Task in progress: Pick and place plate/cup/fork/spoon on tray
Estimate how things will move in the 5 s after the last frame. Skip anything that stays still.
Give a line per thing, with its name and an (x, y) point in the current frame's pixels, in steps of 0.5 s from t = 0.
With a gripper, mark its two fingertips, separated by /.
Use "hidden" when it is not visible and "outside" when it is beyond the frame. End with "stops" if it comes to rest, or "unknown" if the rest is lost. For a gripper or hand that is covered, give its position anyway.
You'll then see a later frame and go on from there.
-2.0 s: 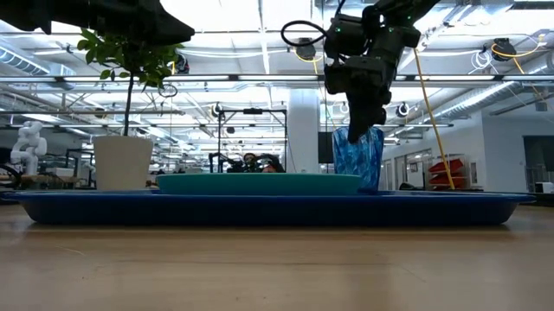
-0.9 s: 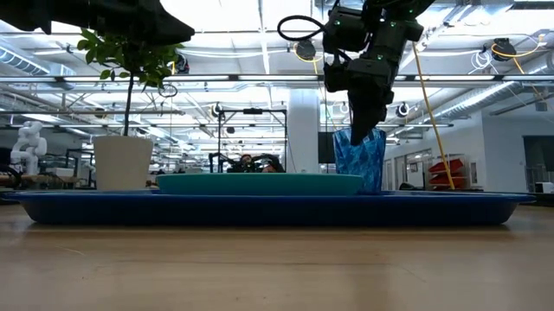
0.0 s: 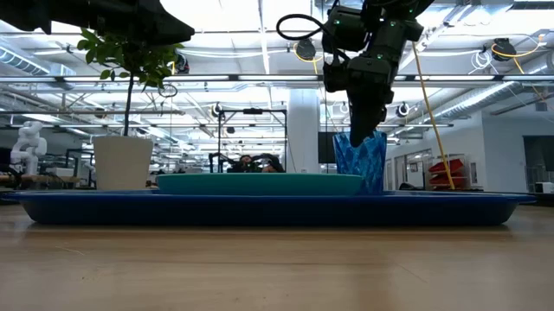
teal plate: (259, 187) (259, 187) (259, 187) (259, 187) (259, 187) (263, 187) (267, 187) (275, 187) (285, 187) (293, 187) (293, 187)
robot's right gripper: (359, 137)/(360, 140) (359, 137)/(360, 140) (358, 123)/(359, 127) (350, 94)/(351, 103) (357, 141)/(354, 146) (348, 157)/(348, 157) (362, 175)/(362, 175) (381, 179)/(381, 179) (395, 180)/(395, 180) (395, 178)/(395, 178) (381, 127)/(381, 127)

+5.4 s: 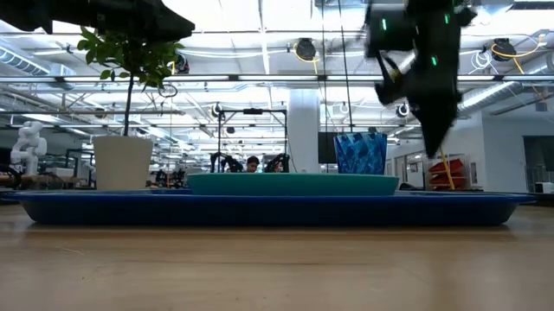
wooden-handled fork: hidden hidden hidden hidden hidden (443, 187) (419, 157) (378, 109) (353, 53) (326, 34) (324, 23)
robot's left gripper: (192, 32)/(196, 27) (192, 34)/(196, 29) (192, 39)/(195, 35) (192, 40)/(195, 35) (192, 40)/(195, 36) (192, 40)/(195, 36) (193, 39)/(196, 35) (197, 31)/(198, 25) (195, 38)/(199, 33) (227, 22)/(228, 17) (263, 46)/(263, 40)
robot's right gripper: (434, 150)/(434, 150) (439, 164)/(442, 164) (447, 182)/(451, 182) (439, 182)/(441, 182) (444, 193)/(445, 193) (434, 184)/(435, 183) (416, 150)/(417, 150) (377, 100)/(378, 101) (353, 48)/(354, 48) (328, 29)/(328, 29) (330, 1)/(329, 3)

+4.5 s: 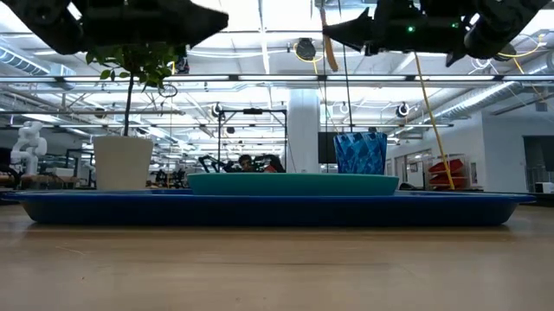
wooden-handled fork: (326, 34) (324, 23) (323, 22) (322, 35) (322, 49) (322, 46) (319, 43) (315, 40) stops
robot's left gripper: (227, 22)/(228, 17) (263, 46)/(263, 40) (305, 40)/(305, 33) (303, 46)/(306, 40) (294, 37)/(300, 30) (295, 34)/(301, 27) (295, 33)/(301, 27) (295, 31)/(301, 24) (299, 23)/(305, 15) (295, 33)/(306, 20) (296, 24)/(307, 6)
robot's right gripper: (328, 29)/(328, 29) (330, 1)/(329, 3) (327, 7)/(326, 8) (323, 50)/(324, 50) (336, 70)/(337, 68) (330, 53)/(331, 52) (324, 47)/(325, 47) (319, 43)/(320, 43) (319, 42)/(320, 42) (319, 38)/(320, 38) (318, 34)/(318, 34)

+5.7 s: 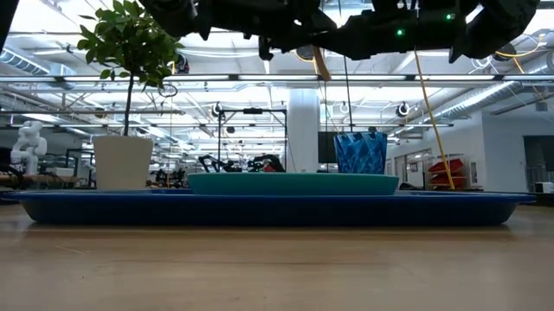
wooden-handled fork: (315, 40) (315, 41) (312, 41) (286, 49) (244, 71) (202, 93) (177, 121) (155, 150) (134, 179) hidden hidden
robot's left gripper: (326, 31)/(336, 21) (323, 25)/(329, 22) (327, 24)/(329, 23) (300, 37)/(301, 36) (282, 62)/(283, 61) (226, 84)/(226, 82) (185, 143)/(186, 141) (166, 180)/(167, 177) (163, 190)/(165, 186) (160, 198)/(170, 179) (160, 177)/(168, 153)
robot's right gripper: (317, 41)/(318, 41) (319, 46)/(320, 46) (318, 43)/(321, 42) (322, 51)/(334, 46) (323, 52)/(334, 46) (324, 52)/(335, 47) (320, 47)/(330, 44) stops

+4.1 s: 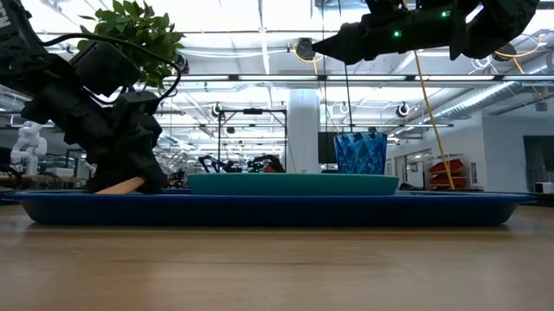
blue patterned cup: (360, 166) (361, 166) (362, 166) (357, 166) (350, 166) stops
teal plate: (293, 187) (293, 187) (294, 187) (287, 187) (274, 187) stops
dark blue tray: (269, 208) (271, 208) (272, 208) (259, 208) (236, 208) (231, 208) stops
robot's left gripper: (162, 192)/(166, 185) (159, 197)/(169, 178) (158, 170)/(165, 146) (101, 144)/(114, 131) outside/(1, 106) outside outside outside outside outside outside

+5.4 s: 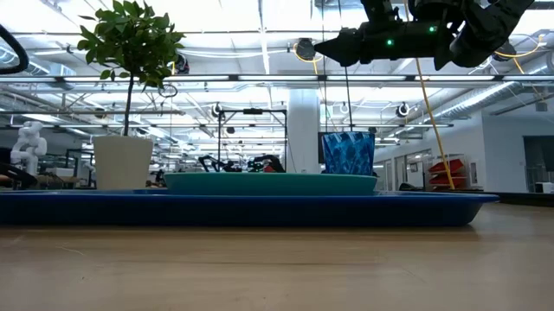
teal plate: (271, 187) (271, 187) (271, 187) (271, 187) (271, 187) (271, 187) (271, 187) (271, 187) (271, 187) (276, 187) (284, 187)
wooden-handled fork: hidden hidden hidden (3, 153) (59, 155) (90, 167) (102, 183) (103, 190) (105, 196) (110, 199) (119, 199)
dark blue tray: (231, 208) (231, 208) (231, 208) (231, 208) (231, 208) (231, 208) (231, 208) (231, 208) (231, 208) (238, 208) (249, 208)
robot's left gripper: outside outside outside outside (96, 146)/(101, 145) (119, 161)/(124, 161) (127, 188)/(131, 188) (115, 191)/(122, 192) (112, 196)/(122, 196) (98, 204)/(121, 206) (102, 205)/(126, 205)

